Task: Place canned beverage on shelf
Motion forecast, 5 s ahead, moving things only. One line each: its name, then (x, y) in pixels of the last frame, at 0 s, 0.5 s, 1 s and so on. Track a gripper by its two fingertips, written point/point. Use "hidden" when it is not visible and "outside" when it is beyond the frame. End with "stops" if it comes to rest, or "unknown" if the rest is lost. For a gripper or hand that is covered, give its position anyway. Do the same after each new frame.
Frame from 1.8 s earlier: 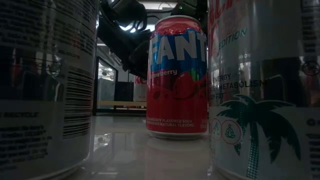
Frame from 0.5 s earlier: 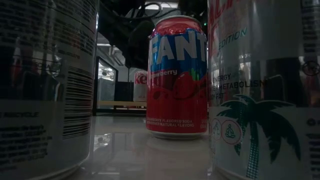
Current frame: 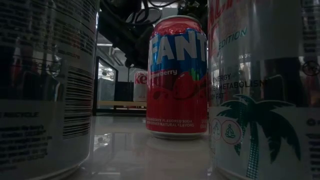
left gripper: (157, 73)/(166, 69) (157, 78)/(166, 73) (156, 80)/(165, 75) (156, 82)/(165, 77) (156, 81)/(165, 77) (156, 81)/(165, 76) (157, 79)/(166, 75) (157, 77)/(166, 72) (156, 73)/(165, 69) (155, 71)/(164, 66) (155, 75)/(164, 70)

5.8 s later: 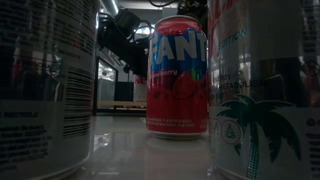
left gripper: (154, 81)/(163, 76) (152, 75)/(162, 71) (151, 56)/(159, 51) (129, 38)/(140, 29) (102, 29)/(118, 14) outside outside outside outside outside outside

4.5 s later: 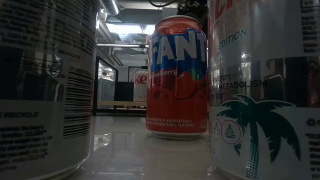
silver Diet Coke can: hidden hidden hidden hidden hidden hidden (111, 59) (124, 64) (128, 75) (130, 81) (133, 82)
left gripper: outside outside outside outside outside (73, 42)/(87, 40) (105, 48)/(114, 45) (119, 58)/(125, 55) (122, 71)/(129, 68) (126, 75)/(132, 73) (131, 75)/(136, 73)

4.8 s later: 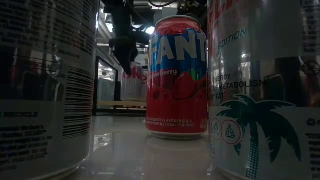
silver Diet Coke can: (131, 82) (137, 82) (139, 83) stops
left gripper: (129, 75)/(134, 73) (135, 75)/(139, 73) (138, 75)/(143, 73) (136, 70)/(141, 67) (133, 54)/(136, 51) (124, 33)/(128, 31) (120, 21)/(125, 19) (121, 19)/(126, 16) (121, 19)/(126, 16) (121, 19)/(126, 16) (113, 25)/(119, 22)

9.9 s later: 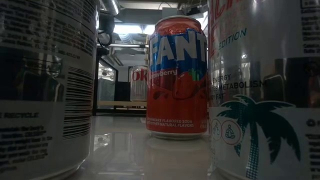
slim white Celsius can: hidden hidden hidden hidden hidden hidden hidden hidden (116, 31) (120, 48) (125, 64)
left gripper: outside outside outside outside outside outside outside outside (116, 12)/(111, 10) (121, 34)/(117, 32) (126, 52)/(122, 50)

